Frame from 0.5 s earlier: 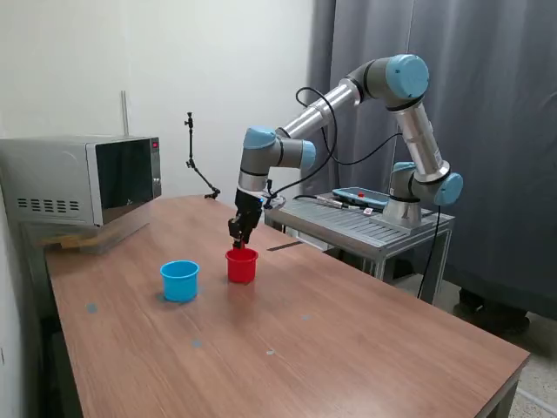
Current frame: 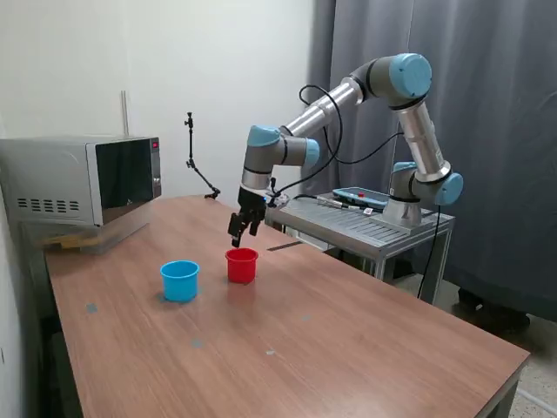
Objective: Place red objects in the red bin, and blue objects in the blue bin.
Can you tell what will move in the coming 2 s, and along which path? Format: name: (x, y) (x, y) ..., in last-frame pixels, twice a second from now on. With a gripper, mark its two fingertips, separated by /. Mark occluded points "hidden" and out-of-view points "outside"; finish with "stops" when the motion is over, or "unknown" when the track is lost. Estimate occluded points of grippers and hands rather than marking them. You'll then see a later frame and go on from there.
black two-finger gripper: (252, 234)/(235, 246) (271, 197)/(265, 207) (304, 159)/(314, 168) (328, 138)/(356, 140) (339, 136)/(370, 138)

